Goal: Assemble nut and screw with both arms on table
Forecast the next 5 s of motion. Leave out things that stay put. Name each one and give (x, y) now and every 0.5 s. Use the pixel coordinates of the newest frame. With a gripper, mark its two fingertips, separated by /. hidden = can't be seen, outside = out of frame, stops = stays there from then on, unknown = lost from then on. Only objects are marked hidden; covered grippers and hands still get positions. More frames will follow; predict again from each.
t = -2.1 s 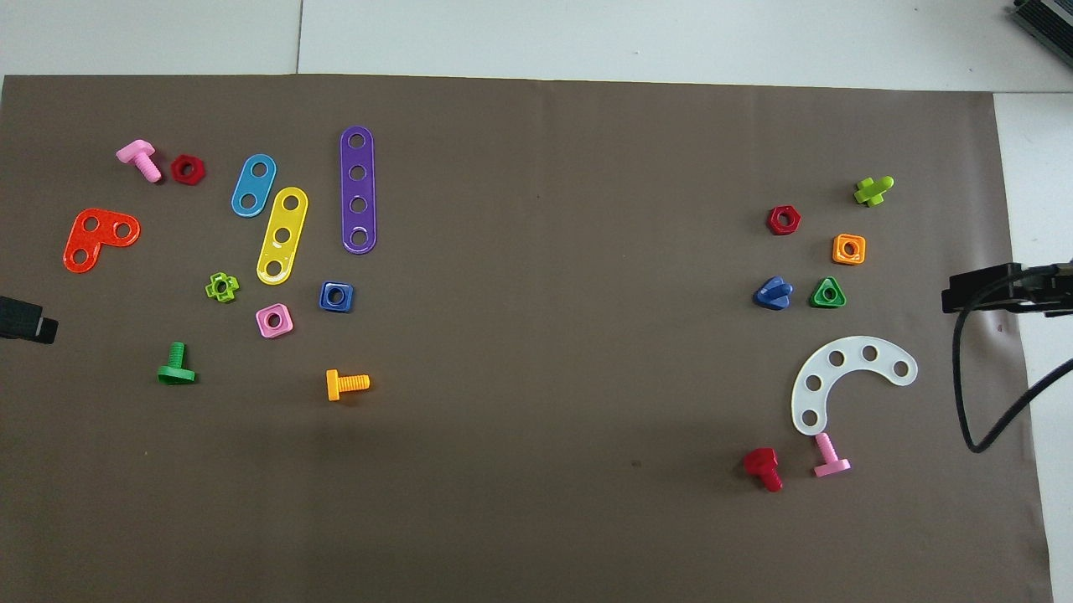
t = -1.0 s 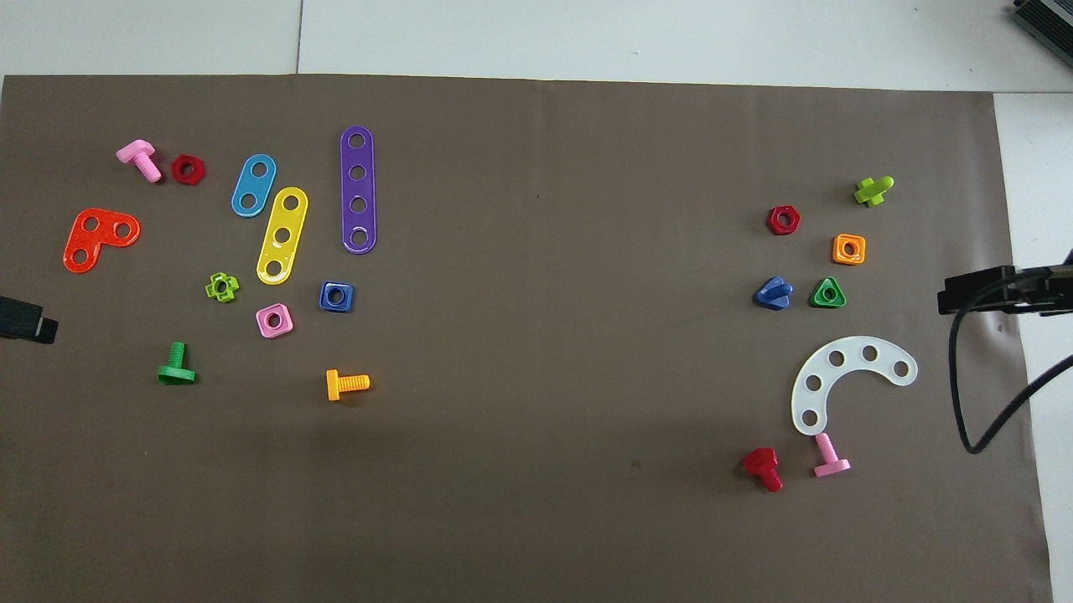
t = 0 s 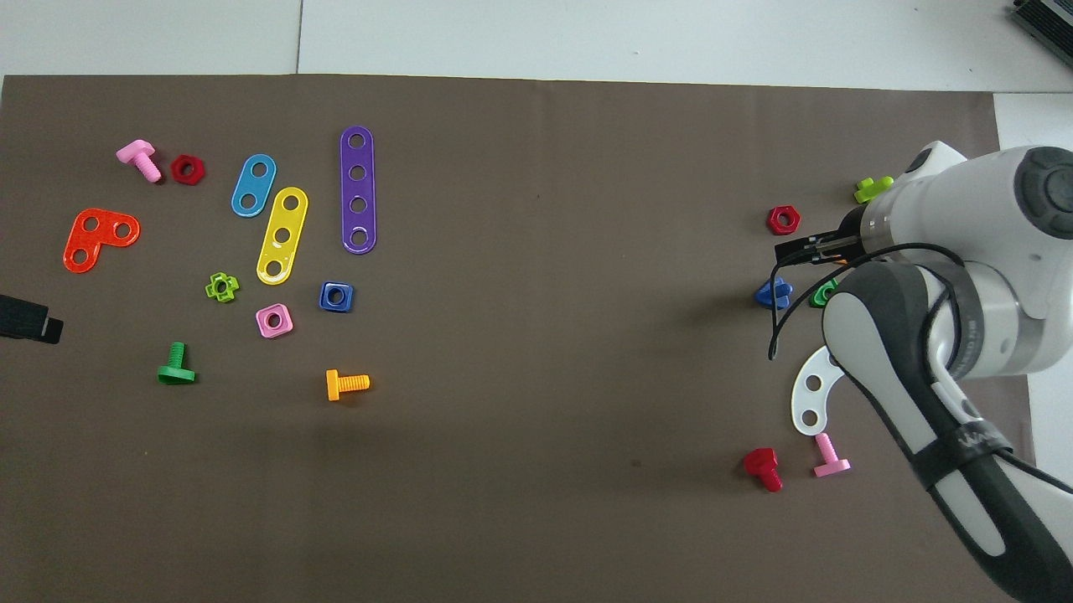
blue triangular-head screw: (773, 293) (773, 293) (773, 293) (773, 293) (773, 293) (773, 293) (772, 287) (746, 266) (656, 272) (583, 287) hidden
robot's right gripper: (831, 251)/(771, 262) (799, 274)/(751, 289) (791, 284)/(757, 296) (785, 284)/(760, 293) (784, 286)/(762, 293) (778, 288)/(767, 291) (779, 281)/(768, 285) (755, 259)/(743, 260) (670, 265)/(656, 265) (590, 280)/(577, 279) (557, 305)/(544, 303)

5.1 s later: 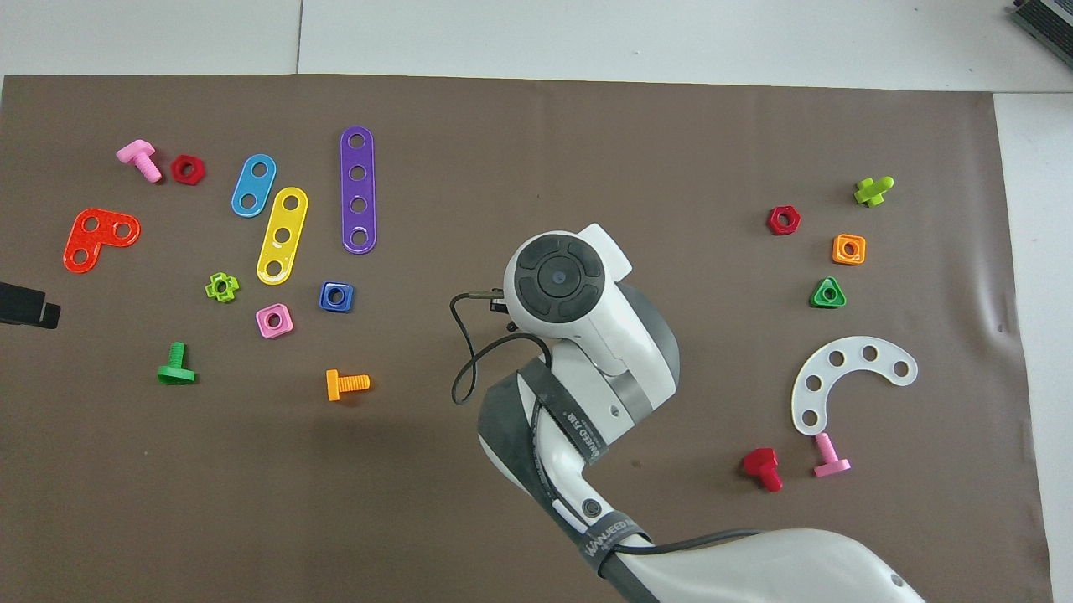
robot's left gripper: (45, 315)/outside (47, 310)/outside (51, 306)/outside (65, 301)/outside (117, 290)/(25, 295) (236, 288)/(158, 293) (313, 281)/(246, 286) (349, 286)/(289, 289) (358, 284)/(302, 287) stops
robot's right gripper: (550, 309)/(537, 308) (543, 318)/(531, 317) (546, 324)/(535, 322) (563, 326)/(518, 321) (609, 291)/(546, 279) (740, 245)/(669, 232) (897, 253)/(816, 236) (1046, 293)/(951, 278) (1063, 312)/(967, 299) (1055, 309)/(960, 297) (1052, 310)/(957, 298)

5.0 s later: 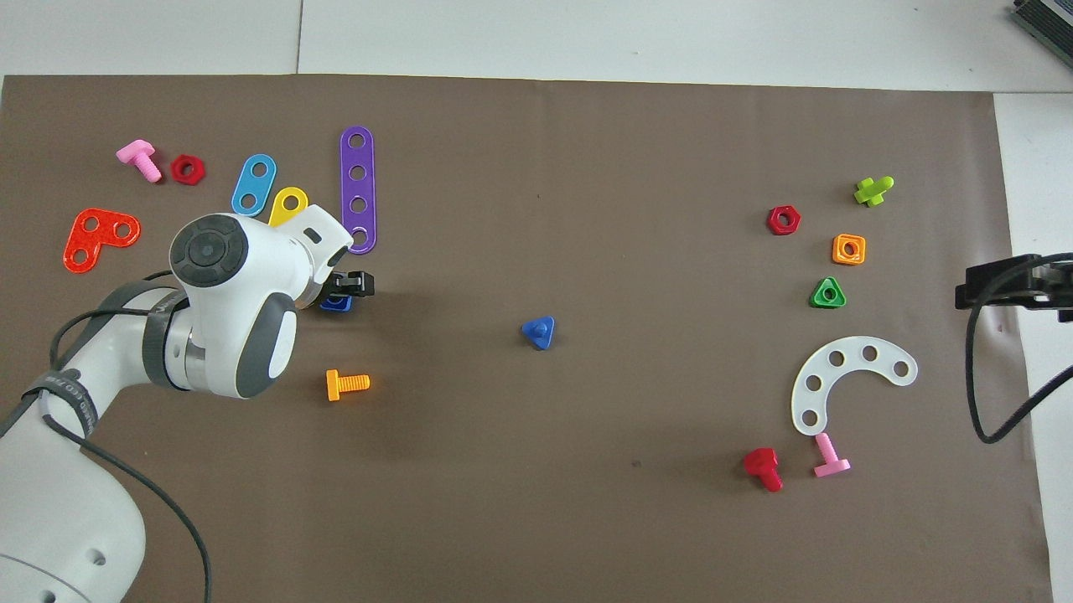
blue square nut: (337, 296) (337, 296) (336, 295) (335, 284) (387, 272) hidden hidden hidden hidden hidden hidden
robot's left gripper: (358, 286)/(308, 288) (355, 287)/(312, 289) (349, 288)/(319, 289) (343, 273)/(311, 276) (398, 260)/(366, 265) (494, 281)/(461, 288) (543, 300)/(511, 307) (554, 304)/(523, 311) (553, 318)/(523, 323) (552, 319)/(521, 325) (566, 316)/(510, 326)

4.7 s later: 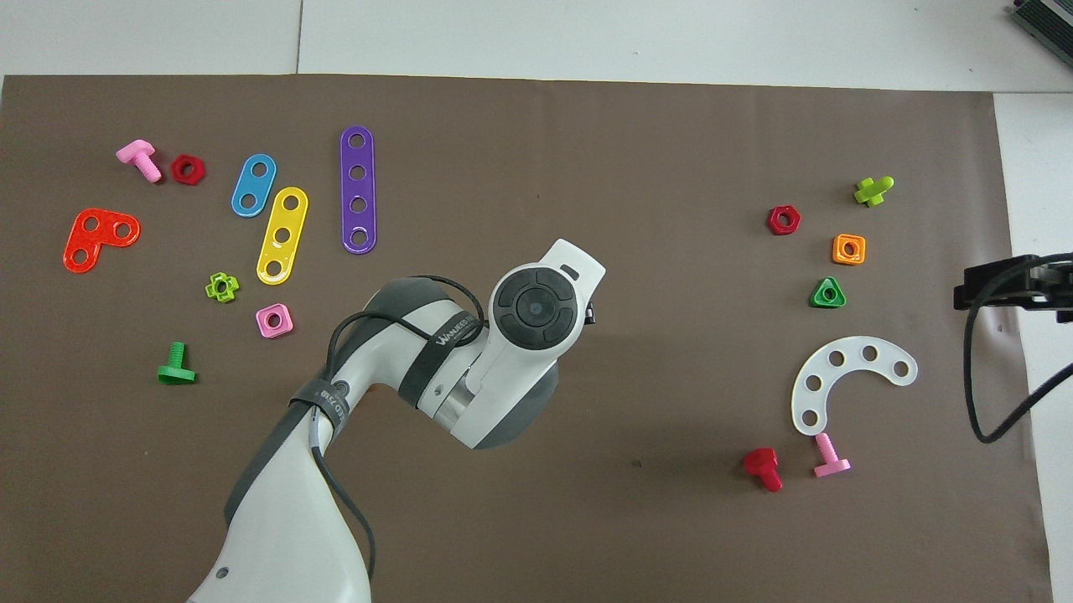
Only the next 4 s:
robot's left gripper: (555, 318)/(519, 325) (565, 315)/(509, 325) (520, 288)/(457, 300) (390, 266)/(321, 269) (217, 254)/(137, 251) (72, 260)/outside (53, 252)/outside (72, 258)/outside (83, 274)/outside

